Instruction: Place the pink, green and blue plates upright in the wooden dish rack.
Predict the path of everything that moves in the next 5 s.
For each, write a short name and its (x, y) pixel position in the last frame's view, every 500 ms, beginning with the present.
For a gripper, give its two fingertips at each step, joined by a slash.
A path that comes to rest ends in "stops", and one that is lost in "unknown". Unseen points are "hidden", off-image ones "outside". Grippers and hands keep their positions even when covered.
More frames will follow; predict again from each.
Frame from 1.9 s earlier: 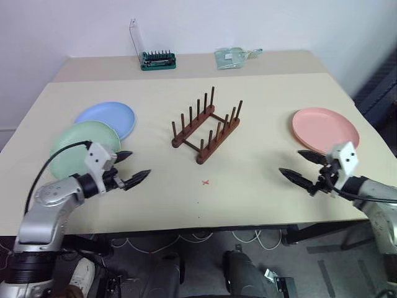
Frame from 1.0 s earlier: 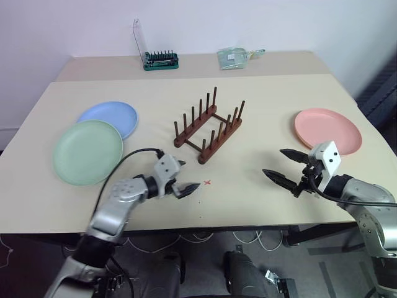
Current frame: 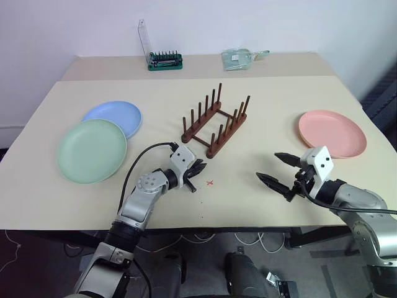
wooden dish rack: (215, 125) (217, 125) (221, 126) (243, 145) (240, 146) (235, 143) (234, 141) (232, 137) (230, 132) (230, 129) (232, 129)
pink plate: (332, 134) (334, 134) (334, 135) (334, 135) (332, 134) (329, 132) (326, 132) (326, 132) (326, 132) (334, 129) (314, 64)
left gripper: (203, 160)/(207, 163) (209, 154)/(216, 159) (215, 151)/(222, 157) (219, 165)/(223, 173) (210, 161)/(214, 178) (205, 161)/(210, 175) (212, 166)/(214, 170) (213, 169)/(215, 171) (214, 172)/(216, 174) (217, 174)/(218, 176) (217, 174)/(217, 177)
right gripper: (274, 153)/(256, 173) (272, 153)/(254, 173) (271, 154)/(253, 173) (269, 162)/(252, 181) (271, 163)/(254, 183) (269, 161)/(257, 175) (264, 158)/(259, 163) (282, 153)/(279, 157) (306, 147)/(302, 152) (325, 141)/(322, 146) (307, 87)/(303, 89)

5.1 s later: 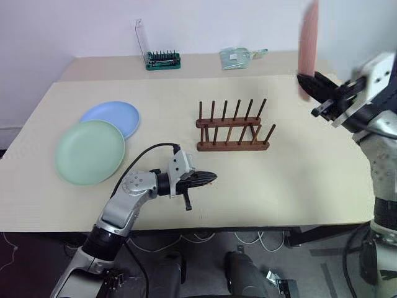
pink plate: (308, 48) (274, 72) (270, 89) (269, 107) (266, 107) stops
green plate: (90, 152) (87, 153) (87, 153) (88, 153) (86, 154) (99, 137) (120, 109) (142, 81) (177, 66) (179, 65) (202, 55)
left gripper: (216, 174)/(217, 177) (217, 174)/(218, 176) (217, 173)/(218, 176) (215, 166)/(216, 169) (98, 108)/(122, 111) (60, 106)/(85, 103) (78, 89)/(93, 86) (96, 72)/(102, 70) (130, 54)/(135, 53) (132, 54)/(136, 53) (51, 43)/(79, 33)
right gripper: (302, 73)/(297, 75) (280, 81)/(277, 83) (275, 91)/(272, 93) (300, 73)/(283, 77) (234, 85)/(222, 111) (207, 93)/(198, 124) (197, 96)/(191, 126) (186, 99)/(183, 128) (177, 99)/(177, 127) (179, 113)/(182, 120) (189, 96)/(189, 100)

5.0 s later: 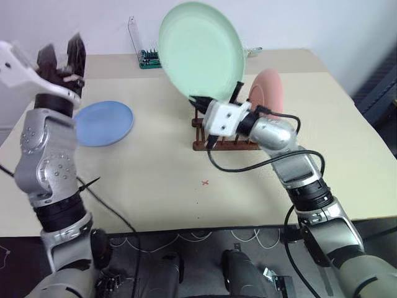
green plate: (202, 55) (218, 79) (231, 89) (235, 106) stops
blue plate: (102, 124) (102, 124) (102, 124) (102, 124) (102, 124) (102, 124) (110, 107) (124, 80) (137, 53) (173, 56) (177, 63)
left gripper: (51, 43)/(79, 33) (149, 137)/(166, 147) (167, 147)/(183, 161) (168, 147)/(184, 161) (127, 136)/(146, 140) (85, 126)/(109, 119) (79, 115)/(83, 110) (88, 88)/(92, 85) (97, 61)/(101, 59) (130, 61)/(133, 60) (133, 64)/(140, 62)
right gripper: (189, 96)/(189, 100) (216, 84)/(213, 86) (232, 80)/(228, 81) (234, 79)/(221, 80) (221, 66)/(204, 84) (208, 52)/(187, 89) (189, 62)/(174, 103) (184, 76)/(176, 115) (180, 90)/(177, 127) (174, 94)/(176, 129) (174, 109)/(177, 115)

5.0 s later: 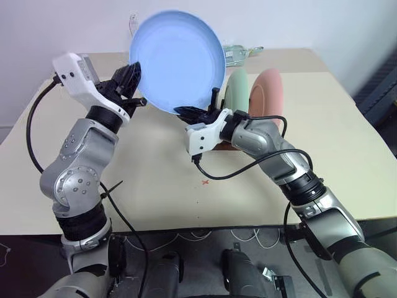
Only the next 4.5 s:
blue plate: (177, 63) (168, 60) (175, 61) (199, 79) (200, 81) (200, 79) (199, 77) (200, 81) (200, 107) (200, 107)
left gripper: (133, 64)/(140, 62) (24, 58)/(43, 41) (132, 149)/(151, 159) (148, 151)/(165, 165) (150, 153)/(167, 167) (151, 154)/(168, 167) stops
right gripper: (174, 109)/(177, 115) (166, 107)/(168, 114) (169, 73)/(163, 75) (196, 70)/(193, 70) (198, 70)/(194, 71) (198, 66)/(194, 66) (197, 62)/(194, 62) (198, 63)/(195, 64) (198, 79)/(189, 79) (210, 66)/(185, 63)

